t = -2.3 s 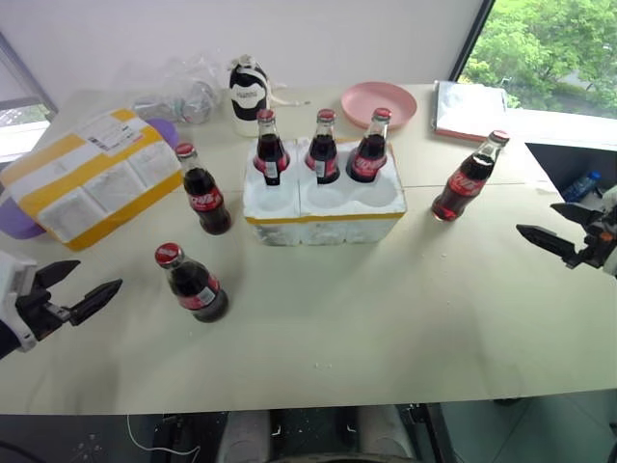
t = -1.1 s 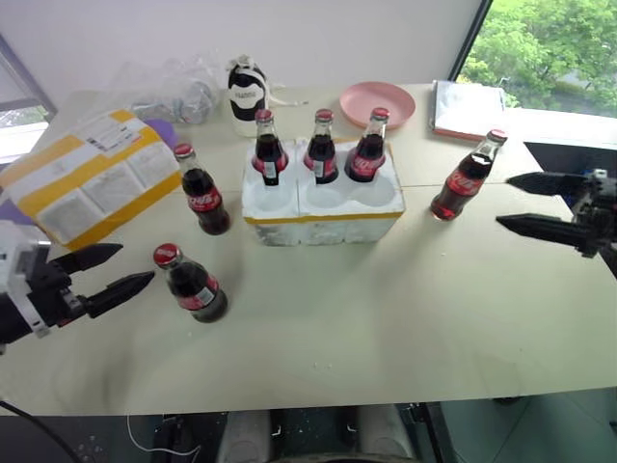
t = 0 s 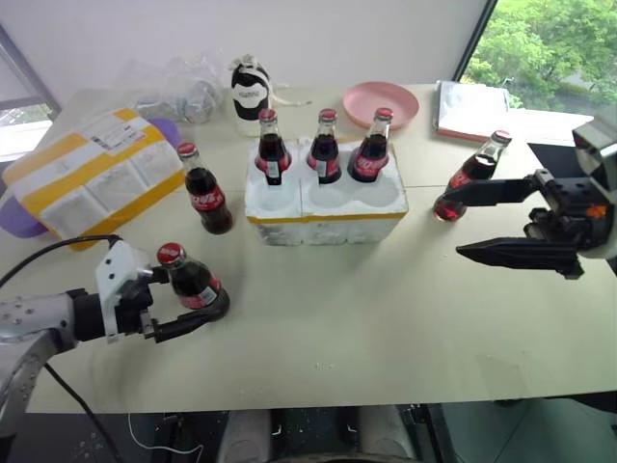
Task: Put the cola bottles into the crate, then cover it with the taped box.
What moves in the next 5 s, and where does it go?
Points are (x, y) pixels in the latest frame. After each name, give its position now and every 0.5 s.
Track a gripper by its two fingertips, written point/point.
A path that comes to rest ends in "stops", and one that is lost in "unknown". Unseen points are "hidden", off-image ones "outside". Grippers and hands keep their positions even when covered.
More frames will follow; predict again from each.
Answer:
glass cola bottle: (194, 285) (203, 260) (272, 195) (336, 147) (341, 125) (362, 126) (368, 138) (360, 141) (354, 157) (346, 182) (340, 183)
glass cola bottle: (203, 192) (206, 191) (216, 189) (225, 186) stops
glass cola bottle: (468, 178) (470, 179) (481, 182) stops
white foam box with yellow tape: (94, 178) (96, 177) (107, 172) stops
left gripper: (196, 273)/(218, 309) (205, 254)/(229, 285) (273, 193)/(292, 228) (334, 147)/(348, 180) (337, 127)/(354, 156) (358, 131)/(377, 152) (365, 141)/(386, 159) (356, 144)/(379, 161) (351, 141)/(375, 162) (339, 121)/(367, 153) (232, 143)/(266, 172)
right gripper: (442, 197)/(456, 250) (435, 199)/(445, 250) (437, 199)/(435, 246) (444, 197)/(433, 242) (455, 185)/(438, 228) (464, 183)/(445, 222) (469, 185)/(447, 223) (469, 185)/(446, 223) (468, 185)/(445, 222) (463, 184)/(441, 221) (450, 184)/(430, 221)

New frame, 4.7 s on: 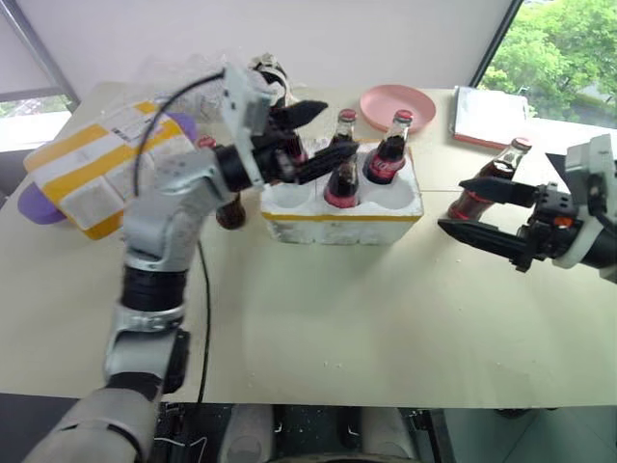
glass cola bottle: (225, 186) (219, 187) (216, 188) (216, 188) (212, 162) (238, 104) (270, 153) (280, 179) (282, 182) (278, 183) (276, 183)
glass cola bottle: (487, 184) (480, 183) (480, 183) (480, 183) (480, 183) (480, 183) (480, 183) (480, 183) (480, 183) (475, 181) (474, 180)
white foam box with yellow tape: (114, 169) (107, 171) (107, 171) (107, 171) (107, 171) (107, 171) (107, 171) (107, 171) (107, 171) (100, 174) (98, 176)
left gripper: (328, 104)/(359, 146) (168, 169)/(204, 190) (189, 181)/(224, 197) (209, 179)/(240, 193) (209, 158)/(239, 169) (239, 102)/(272, 120) (270, 153)/(295, 176) (267, 144)/(292, 172) (263, 166)/(282, 202) (271, 171)/(291, 209) (275, 170)/(295, 209)
right gripper: (458, 183)/(437, 222) (444, 184)/(426, 221) (442, 176)/(424, 214) (441, 182)/(422, 218) (442, 185)/(422, 221) (446, 187)/(425, 221) (449, 190)/(427, 223) (454, 192)/(428, 224) (504, 204)/(467, 214) (508, 199)/(471, 200) (491, 185)/(459, 189)

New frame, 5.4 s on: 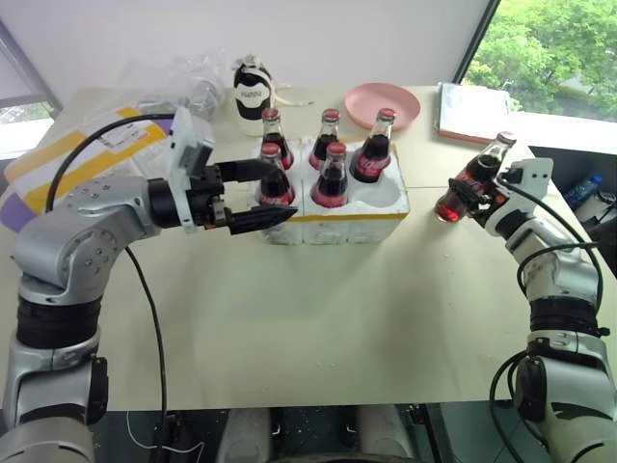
glass cola bottle: (473, 179) (468, 146) (409, 133) (388, 162) (381, 171) (374, 179) stops
white foam box with yellow tape: (95, 176) (95, 176) (95, 176) (95, 177) (94, 177) (94, 177) (94, 177) (94, 177) (91, 173) (108, 114) (182, 53)
left gripper: (278, 169)/(298, 208) (279, 169)/(299, 208) (279, 169)/(301, 208) (260, 175)/(283, 213) (166, 206)/(201, 234) (72, 236)/(119, 255) (8, 247)/(35, 271) (24, 220)/(53, 246) (30, 204)/(57, 228) (28, 140)/(54, 163) (80, 66)/(102, 90)
right gripper: (478, 174)/(449, 179) (465, 145)/(437, 153) (406, 134)/(376, 151) (394, 162)/(369, 181) (414, 159)/(394, 190) (433, 155)/(418, 199) (429, 139)/(413, 178) (436, 129)/(417, 168) (447, 126)/(425, 162) (468, 146)/(445, 181) (487, 162)/(463, 194)

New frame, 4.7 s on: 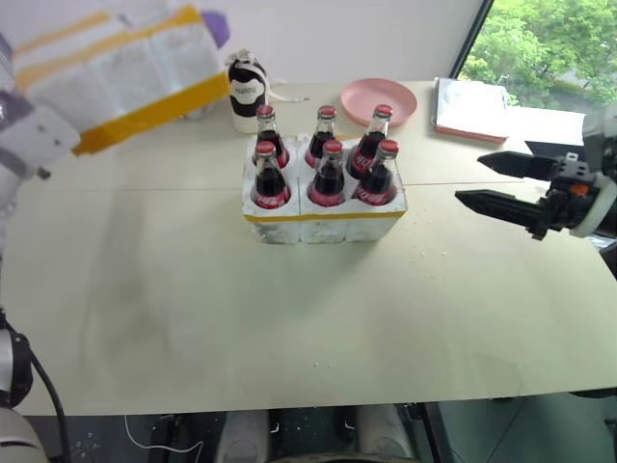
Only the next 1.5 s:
white foam box with yellow tape: (121, 77) (241, 66) (336, 100) (345, 141)
left gripper: (27, 100)/(53, 123) (137, 70)/(155, 94) (232, 85)/(242, 108) (252, 116)/(258, 136)
right gripper: (477, 159)/(455, 194) (491, 161)/(465, 194) (498, 159)/(470, 190) (498, 159)/(470, 187)

